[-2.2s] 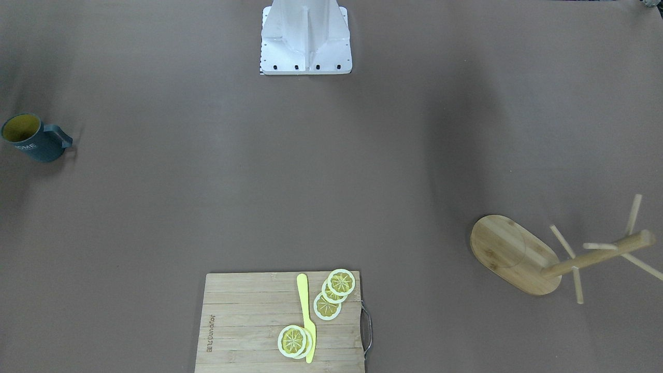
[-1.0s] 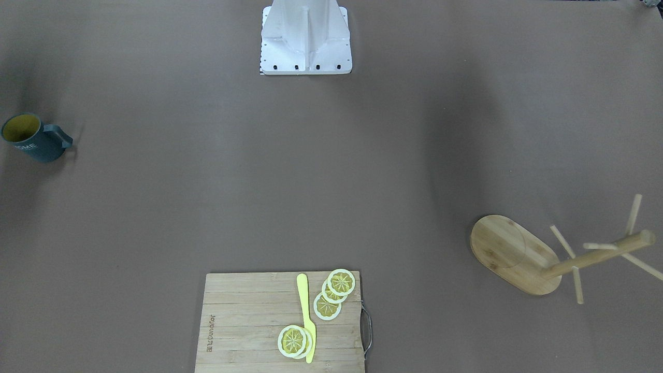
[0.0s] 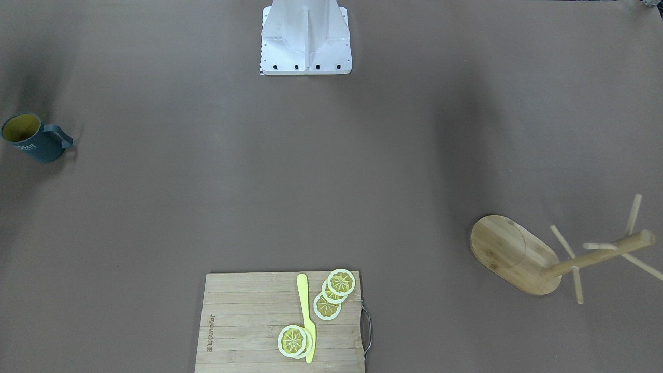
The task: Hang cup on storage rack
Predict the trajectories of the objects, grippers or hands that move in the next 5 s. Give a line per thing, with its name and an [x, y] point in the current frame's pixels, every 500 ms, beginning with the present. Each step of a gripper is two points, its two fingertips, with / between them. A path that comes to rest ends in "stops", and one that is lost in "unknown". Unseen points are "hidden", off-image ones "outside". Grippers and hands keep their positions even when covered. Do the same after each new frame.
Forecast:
blue mug with yellow interior: [36, 139] [36, 139] [36, 139] [36, 139] [37, 139] [38, 138] [40, 137] [102, 156] [165, 174] [235, 175] [297, 165]
robot's right gripper: outside outside [2, 120]/outside [18, 120]/outside [27, 124]/outside [15, 131]/[10, 132] [10, 134]/[8, 134] [18, 167]/[16, 168] [121, 180]/[119, 180] [226, 160]/[224, 159] [285, 149]/[283, 148]

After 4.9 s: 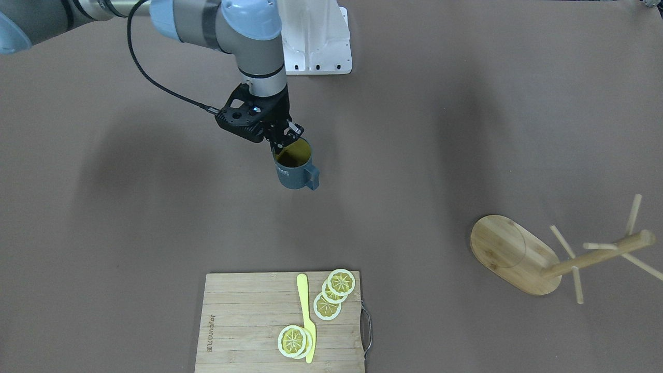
blue mug with yellow interior: [295, 165] [302, 164] [308, 164] [315, 164] stops
robot's left gripper: outside outside outside outside outside outside [649, 117]/[609, 86] [548, 148]/[513, 118] [455, 177]/[426, 150] [389, 189]/[365, 161] [357, 194]/[337, 169]
robot's right gripper: [277, 150]/[276, 149] [299, 148]/[298, 147] [308, 152]/[293, 145] [315, 146]/[278, 135] [236, 162]/[194, 155] [104, 180]/[54, 179] outside outside outside stops

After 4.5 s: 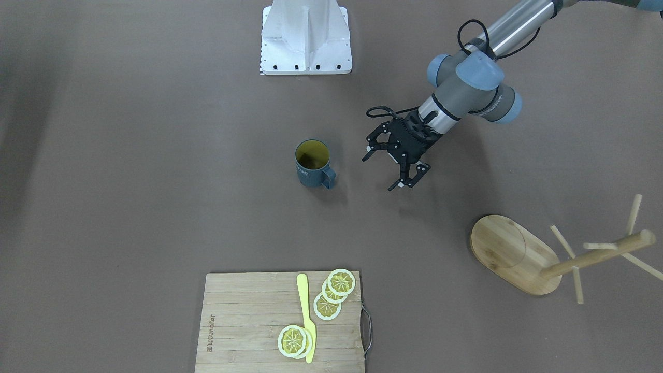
blue mug with yellow interior: [315, 164] [314, 164] [313, 163] [308, 160] [309, 157] [311, 154] [315, 155] [323, 170] [331, 184] [341, 197] [352, 208]
robot's left gripper: [390, 188]/[366, 161] [357, 194]/[337, 169] [346, 199]/[328, 176] [339, 193]/[323, 172] [333, 188]/[321, 173] [326, 178]/[325, 176] [326, 176]/[325, 174] [339, 191]/[337, 190] [347, 200]/[345, 199] [350, 207]/[349, 206] [353, 210]/[352, 209]

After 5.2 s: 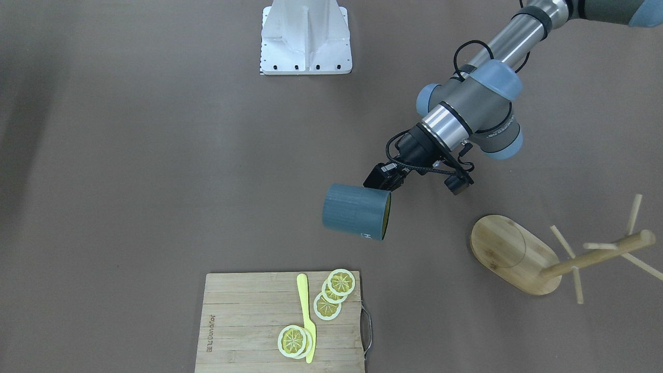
blue mug with yellow interior: [356, 211] [400, 220] [444, 228] [488, 236] [528, 247] [547, 249] [565, 250] [582, 251] stops
robot's left gripper: [354, 207]/[353, 207] [363, 206]/[363, 206] [399, 221]/[400, 222] [444, 222]/[446, 223] [483, 234]/[485, 234] [512, 235]/[514, 236] [527, 236]/[529, 237] [536, 240]/[539, 240] [537, 240]/[540, 241] [537, 239]/[539, 240] [524, 231]/[559, 241]

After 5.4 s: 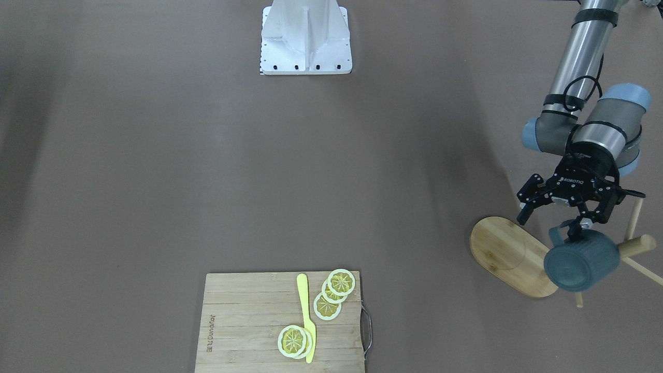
robot's left gripper: [521, 224]/[568, 237] [520, 218]/[568, 230] [522, 213]/[570, 225] [523, 190]/[575, 198] [527, 154]/[582, 151] [513, 145]/[550, 126] [518, 150]/[535, 117] [539, 167]/[526, 130] [560, 180]/[527, 148] [608, 196]/[562, 173] [661, 200]/[609, 182]

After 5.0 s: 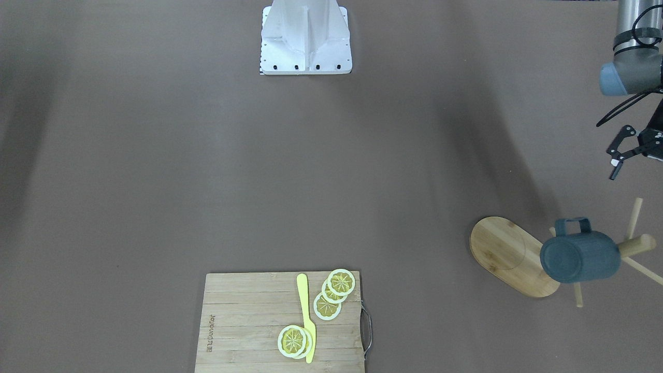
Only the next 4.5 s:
robot's left gripper: outside/[613, 182] outside/[631, 186] outside/[647, 184] outside outside outside outside outside stops

